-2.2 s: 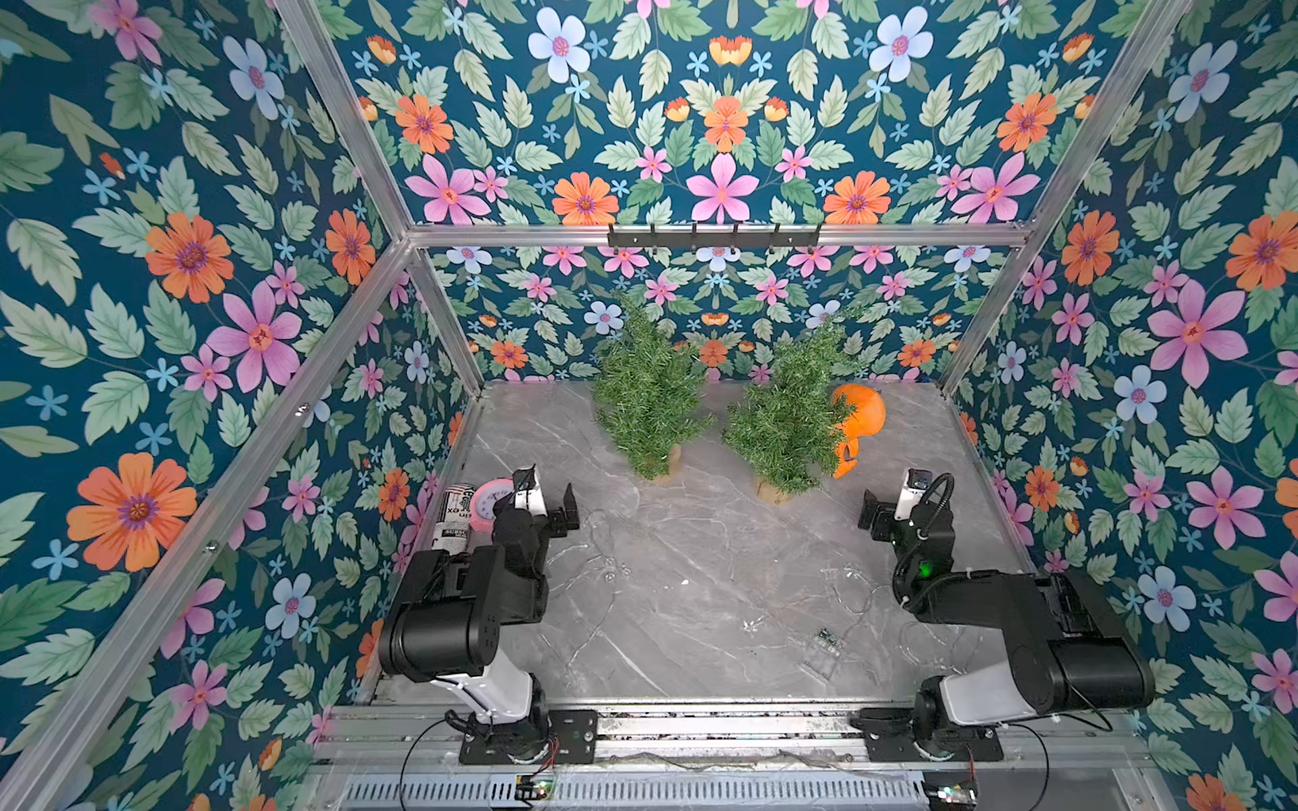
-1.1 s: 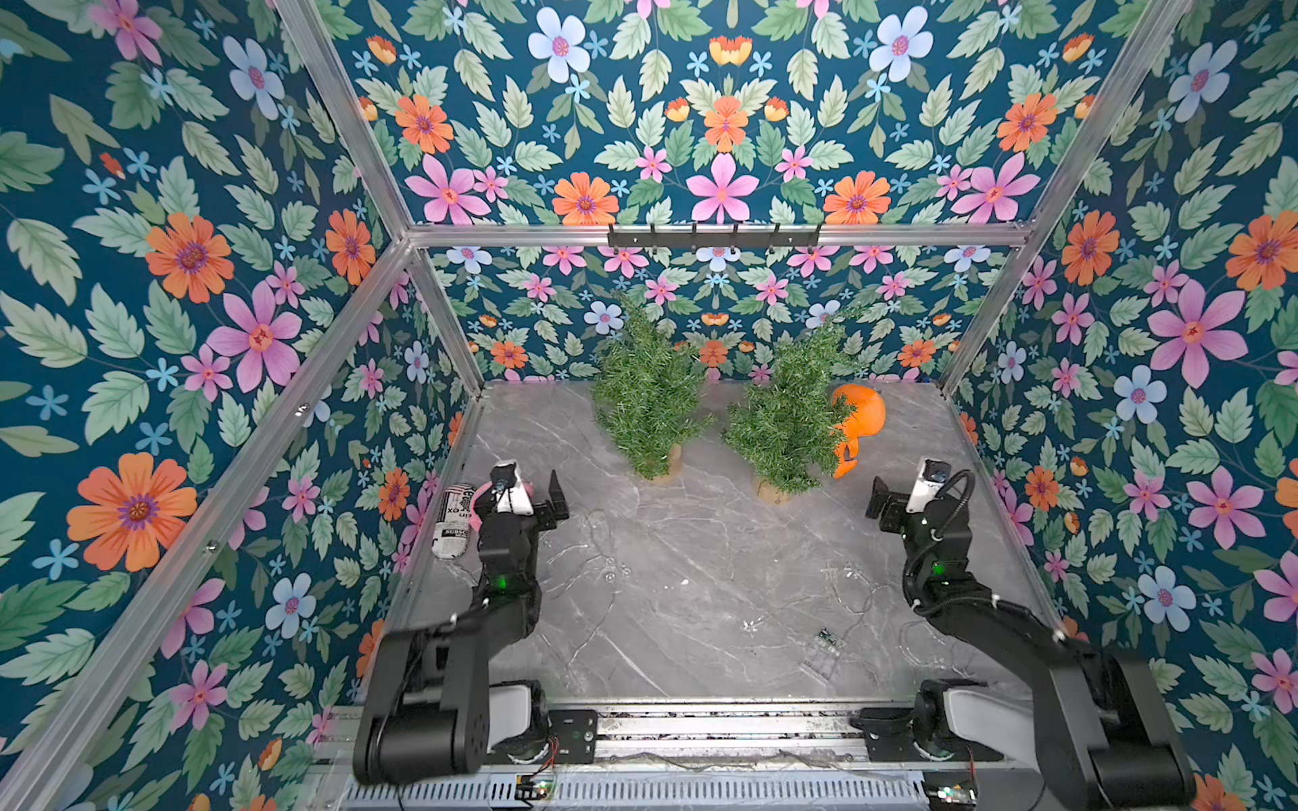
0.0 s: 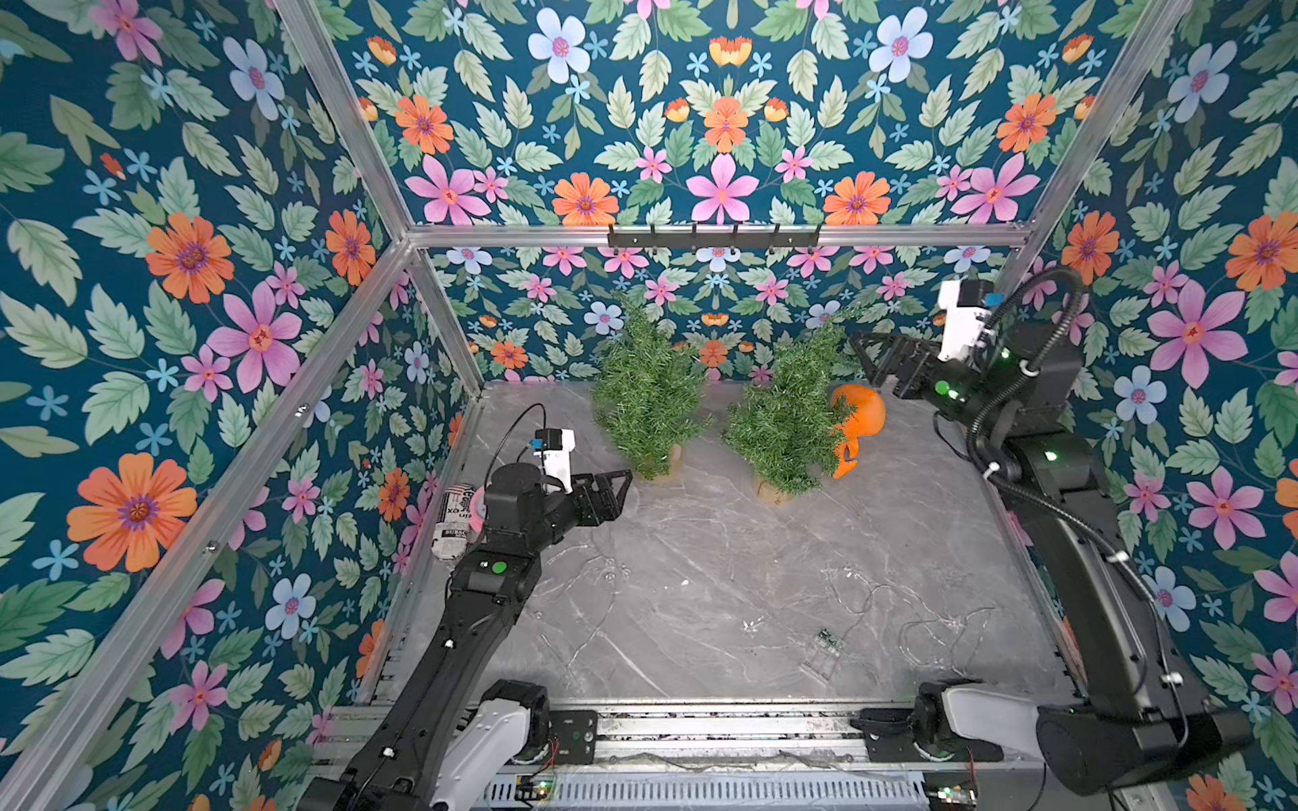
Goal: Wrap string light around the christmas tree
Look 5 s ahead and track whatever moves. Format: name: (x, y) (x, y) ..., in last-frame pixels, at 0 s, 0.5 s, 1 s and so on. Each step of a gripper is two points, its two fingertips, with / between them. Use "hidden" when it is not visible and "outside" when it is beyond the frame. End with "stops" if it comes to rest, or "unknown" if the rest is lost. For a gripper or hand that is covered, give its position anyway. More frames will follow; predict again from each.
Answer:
small green Christmas tree: (787, 422) (787, 422) (787, 423) (772, 451) (755, 480) stops
robot's right gripper: (854, 335)/(892, 341) (821, 330)/(864, 330) (820, 322)/(828, 322) (807, 321)/(808, 320) (774, 373)/(776, 372) (749, 394)/(750, 394) (753, 399)/(769, 391) (799, 403)/(845, 379) (864, 521)/(896, 481) (860, 614)/(868, 585) (851, 637)/(855, 614)

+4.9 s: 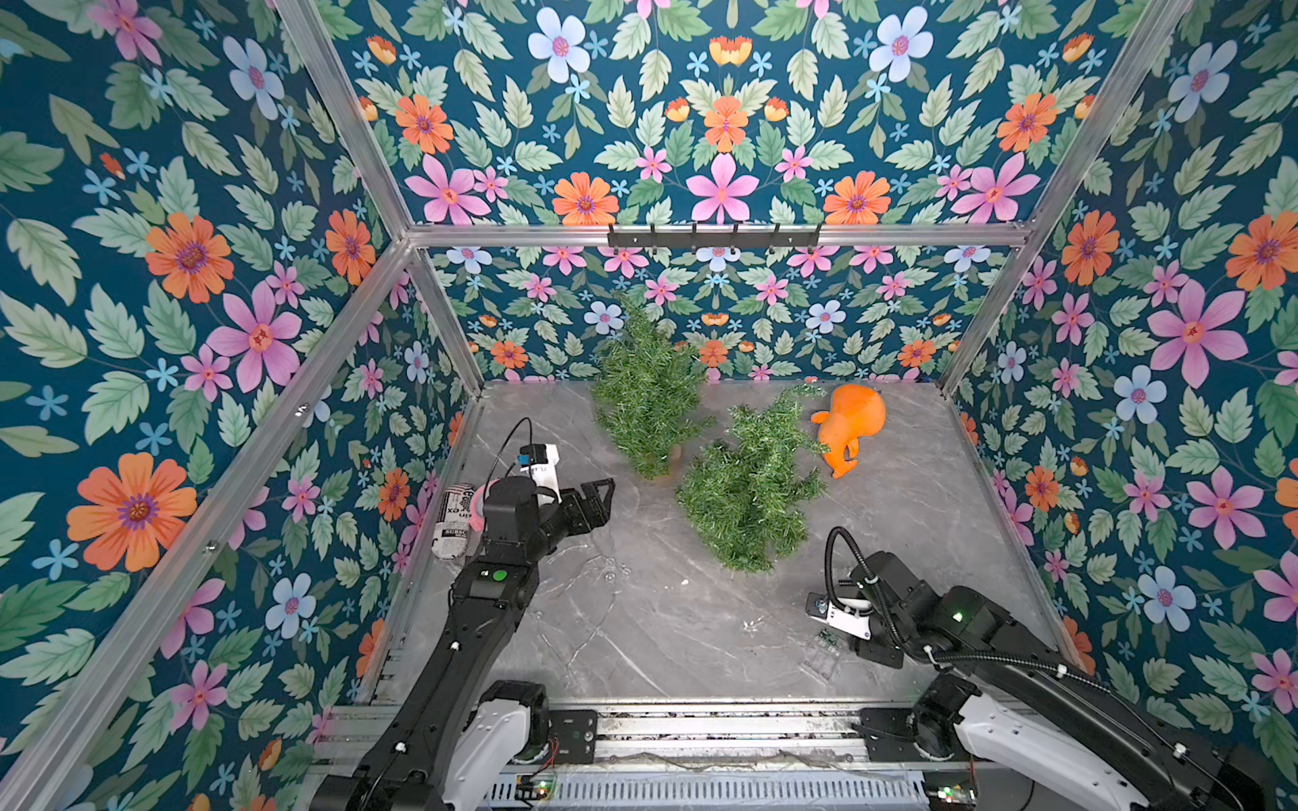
string light with clear battery box: (854, 620) (854, 620) (854, 620) (854, 620) (854, 620) (858, 614) (866, 594) (861, 586) (855, 579) (851, 571) (847, 568)
robot's left gripper: (576, 490)/(613, 483) (581, 493)/(617, 486) (582, 495)/(617, 487) (581, 495)/(616, 486) (580, 494)/(615, 486) (572, 485)/(609, 479) (637, 458)/(670, 474) (736, 483)/(762, 517) (785, 496)/(807, 542) (802, 487)/(827, 532) (804, 490)/(828, 533)
robot's right gripper: (851, 643)/(854, 616) (848, 629)/(854, 612) (850, 622)/(857, 606) (847, 616)/(850, 610) (848, 611)/(848, 610) (867, 575)/(868, 574) (895, 525)/(895, 524) (881, 514)/(882, 513) (875, 466)/(876, 465) (872, 450)/(873, 449) (863, 442)/(864, 441)

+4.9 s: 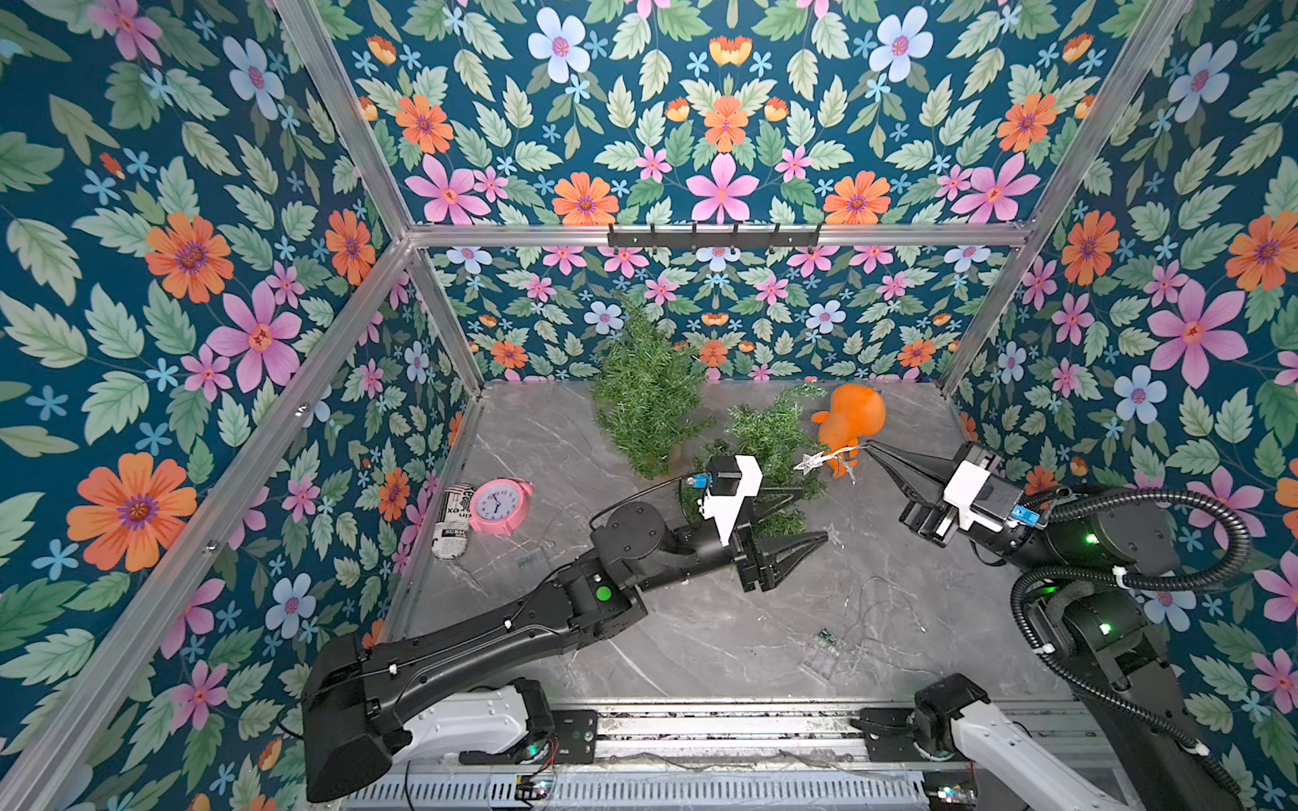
string light with clear battery box: (848, 568) (844, 562) (841, 551) (833, 529) (828, 520) (827, 531) (824, 537) stops
robot's left gripper: (804, 491)/(826, 533) (817, 489)/(838, 524) (814, 496)/(814, 498) (786, 431)/(787, 431) (757, 395)/(758, 395) (760, 417)/(761, 417) (763, 429)/(764, 430) (737, 416)/(763, 427) (700, 416)/(736, 429) (645, 454)/(685, 468) (589, 459)/(642, 469)
robot's right gripper: (864, 442)/(865, 440) (851, 444)/(852, 442) (849, 423)/(850, 422) (843, 365)/(844, 364) (840, 357)/(841, 356) (831, 421)/(832, 420) (813, 437)/(814, 436) (795, 439)/(818, 419) (819, 503)/(863, 453) (819, 576)/(845, 523) (822, 573)/(846, 533)

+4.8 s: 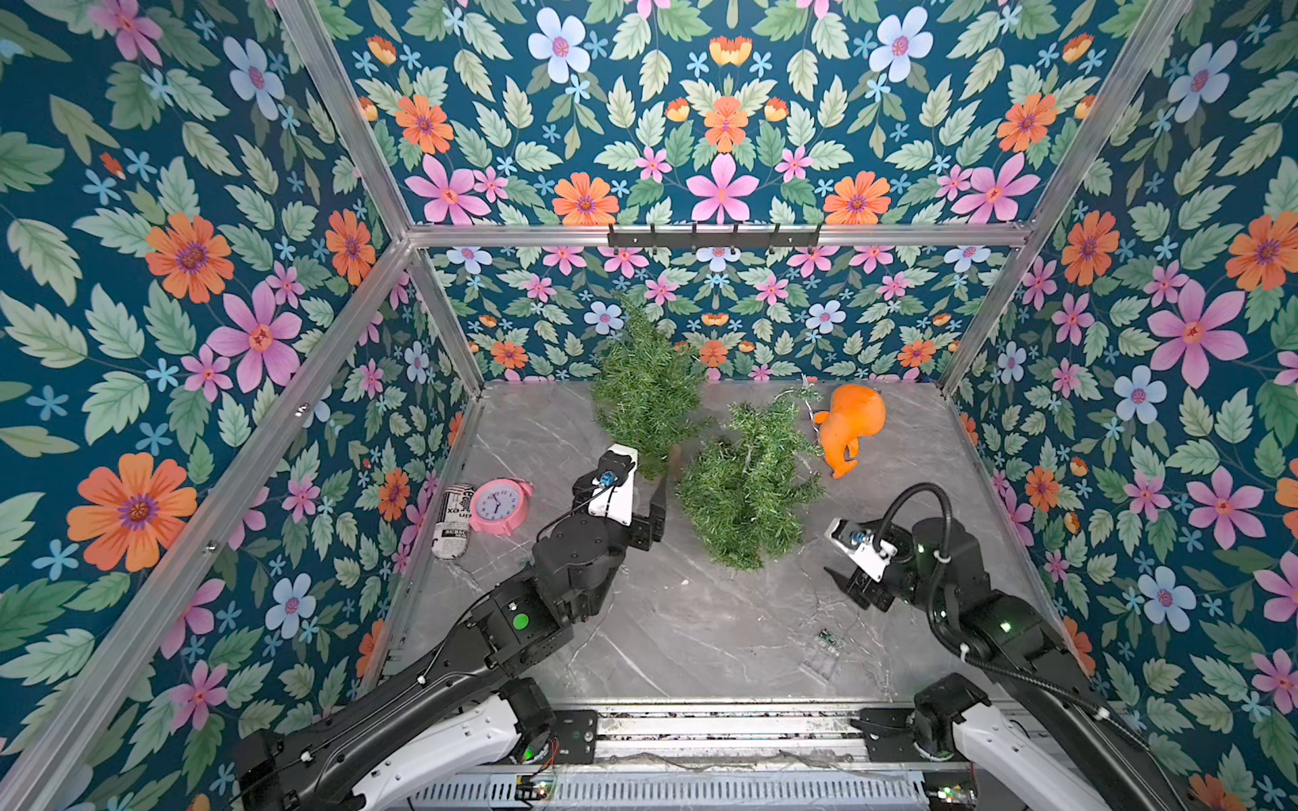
string light with clear battery box: (815, 541) (815, 541) (815, 541) (815, 541) (815, 541) (815, 541) (818, 545) (814, 545) (802, 538) (789, 525) (784, 521)
robot's left gripper: (616, 462)/(664, 476) (578, 454)/(631, 462) (583, 455)/(635, 463) (582, 456)/(633, 463) (584, 457)/(634, 464) (583, 457)/(633, 465) (583, 457)/(632, 463) (588, 456)/(636, 463) (643, 465)/(680, 490) (710, 500)/(735, 544) (741, 520)/(758, 553)
robot's right gripper: (825, 570)/(849, 530) (817, 573)/(837, 537) (813, 559)/(827, 522) (808, 545)/(813, 518) (810, 557)/(812, 532) (815, 547)/(815, 546) (828, 558)/(828, 557) (839, 578)/(840, 577) (800, 566)/(800, 565) (775, 538)/(775, 537) (773, 533)/(773, 532)

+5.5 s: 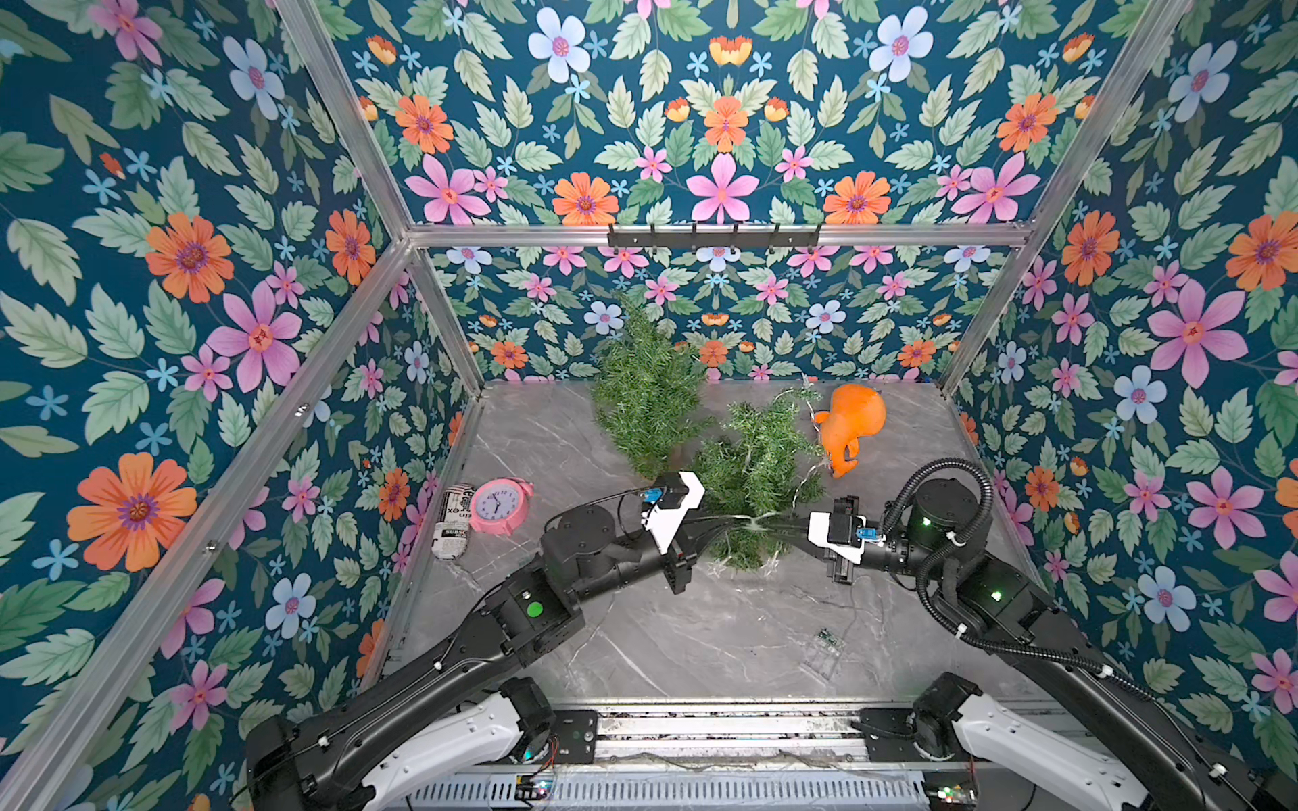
string light with clear battery box: (779, 517) (763, 511) (754, 504) stops
robot's left gripper: (731, 519)/(732, 520) (683, 488)/(684, 490) (660, 444)/(661, 445) (654, 432)/(655, 432) (657, 444)/(658, 445) (662, 458)/(663, 459) (664, 460)/(665, 461) (663, 465)/(664, 466) (664, 466)/(665, 467) (663, 465)/(664, 466) (653, 451)/(654, 452)
robot's right gripper: (769, 534)/(770, 525) (770, 546)/(776, 515) (793, 531)/(804, 500) (831, 567)/(840, 533) (862, 676)/(836, 621) (860, 683)/(819, 632) (846, 681)/(808, 632) (844, 672)/(813, 637) (838, 665)/(816, 642) (838, 666)/(815, 643) (816, 674)/(795, 649)

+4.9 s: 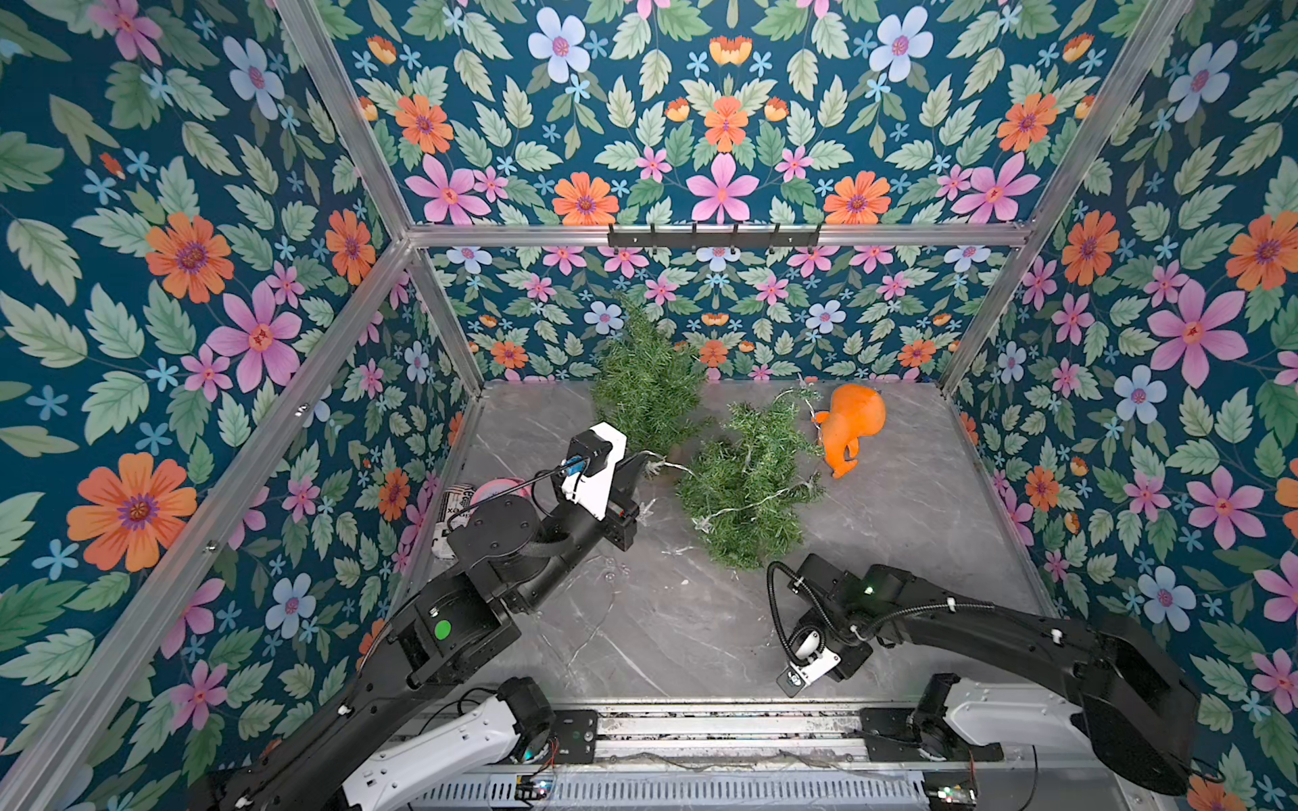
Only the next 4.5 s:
string light with clear battery box: (746, 503) (738, 498) (717, 472) (699, 440) (692, 420) (685, 401) (709, 390) (732, 378) (758, 366) (786, 356)
robot's left gripper: (652, 453)/(653, 454) (662, 442)/(663, 443) (668, 377)/(669, 377) (692, 326)/(693, 326) (656, 298)/(715, 316) (657, 296)/(710, 321) (631, 291)/(685, 310) (576, 293)/(637, 299) (630, 314)/(682, 332) (671, 313)/(719, 338)
robot's right gripper: (825, 673)/(804, 649) (760, 680)/(741, 652) (636, 627)/(627, 591) (625, 496)/(631, 453) (598, 390)/(612, 343) (595, 279)/(621, 232) (608, 250)/(637, 206) (696, 162)/(733, 129) (773, 128)/(815, 100) (868, 87)/(919, 62)

